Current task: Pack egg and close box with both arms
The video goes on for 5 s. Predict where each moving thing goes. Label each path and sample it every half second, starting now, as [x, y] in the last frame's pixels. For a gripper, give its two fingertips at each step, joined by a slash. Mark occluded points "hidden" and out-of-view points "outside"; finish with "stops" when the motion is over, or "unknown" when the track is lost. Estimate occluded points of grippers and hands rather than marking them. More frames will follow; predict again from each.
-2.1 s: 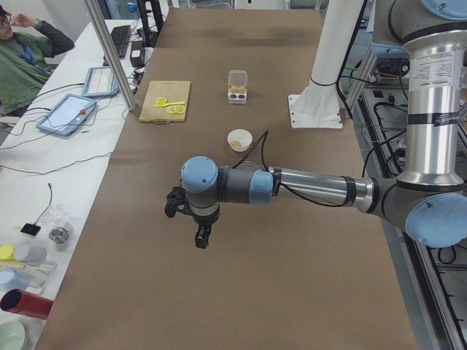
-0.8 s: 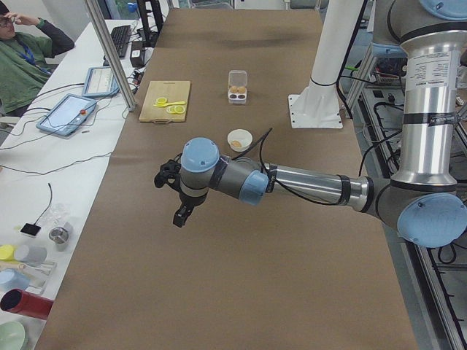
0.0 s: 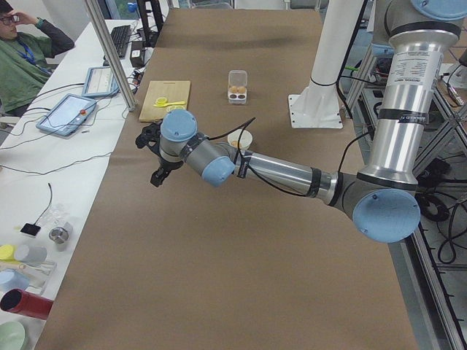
robot's left gripper: [160, 183]/[176, 164] [170, 158]/[186, 142] [191, 141]/[204, 124] [211, 135]/[222, 119] [231, 138]/[238, 122] [238, 141]/[244, 127] [239, 140]/[244, 127] [235, 143]/[241, 131] [235, 146]/[241, 133] stops
robot's right gripper: outside [233, 6]/[230, 2] [230, 18]/[229, 14] [230, 37]/[231, 32] [231, 48]/[233, 44] stops

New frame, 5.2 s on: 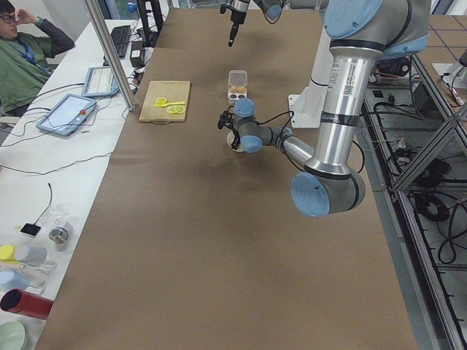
brown egg: [236, 144] [236, 141] [232, 127] [228, 113] [225, 98] [228, 93] [233, 90] stops
robot's left gripper: [236, 148]/[241, 137] [237, 145]/[240, 138] [235, 140]/[238, 134] [231, 121]/[235, 114] [225, 103]/[230, 96] [230, 92]/[235, 86] [239, 91]/[245, 86] [240, 92]/[245, 87] [239, 93]/[245, 89] [239, 93]/[244, 88] [238, 93]/[247, 84]

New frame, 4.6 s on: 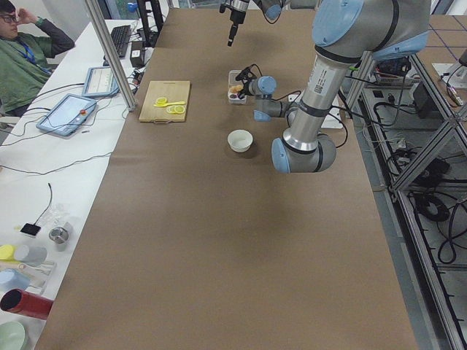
robot's left gripper: [239, 93]/[244, 88] [237, 93]/[248, 83] [235, 84]/[247, 74] [220, 86]/[232, 74] [200, 97]/[212, 83] [194, 103]/[205, 87] [184, 110]/[195, 93] [165, 140]/[177, 121] [162, 191]/[175, 171] [198, 258]/[209, 234] [217, 268]/[222, 241]
robot's right gripper: [230, 48]/[232, 44] [230, 48]/[232, 44] [230, 49]/[232, 45] [230, 56]/[231, 54] [233, 67]/[233, 67] [235, 80]/[235, 80] [235, 80]/[235, 80] [231, 71]/[233, 68] [225, 57]/[227, 50] [222, 38]/[222, 31] [227, 27]/[225, 19]

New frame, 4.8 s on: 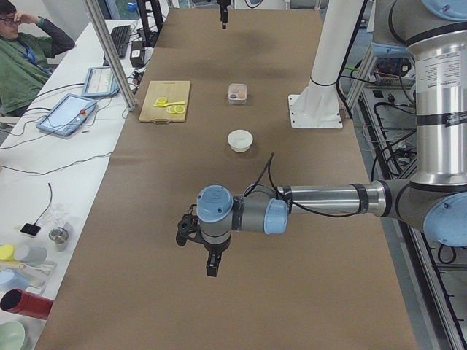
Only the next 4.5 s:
robot's left gripper: [214, 270]/[221, 244] [221, 266]/[224, 239] [221, 264]/[224, 237] [219, 261]/[223, 234] [219, 262]/[223, 235] [219, 261]/[223, 234] stops
robot's right gripper: [225, 31]/[224, 23] [230, 16]/[228, 8] [245, 5]/outside [253, 4]/outside stops

